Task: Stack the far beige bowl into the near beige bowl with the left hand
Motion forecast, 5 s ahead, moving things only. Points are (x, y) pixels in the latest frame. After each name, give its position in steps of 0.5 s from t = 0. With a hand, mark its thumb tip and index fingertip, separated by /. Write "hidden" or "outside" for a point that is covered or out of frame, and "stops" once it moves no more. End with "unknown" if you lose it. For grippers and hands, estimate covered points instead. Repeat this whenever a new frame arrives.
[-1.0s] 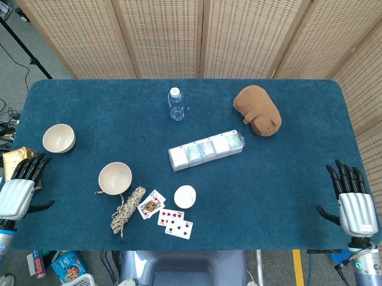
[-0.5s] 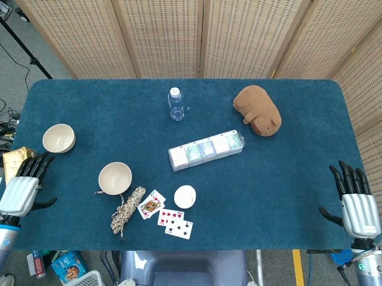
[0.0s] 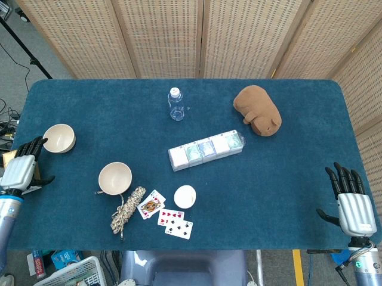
beige bowl: (59, 138) (59, 138) (60, 138) (64, 138) (81, 137) (105, 157) (108, 174) (111, 173) (114, 176) stops
white plastic basket: (75, 275) (67, 270) stops
left robot hand: (54, 177)/(47, 139) (56, 164)/(49, 136) (60, 157)/(59, 147) (64, 154)/(64, 150) (77, 154)/(77, 151) (95, 173)/(96, 170) (96, 189)/(98, 186) (100, 189)/(102, 185) (102, 190)/(105, 183) (101, 191)/(109, 164) (108, 201)/(121, 173)
human hand: outside outside (65, 254)/(62, 248) outside outside (74, 268)/(70, 260) outside outside (72, 254)/(75, 249) outside (65, 251)/(61, 247)

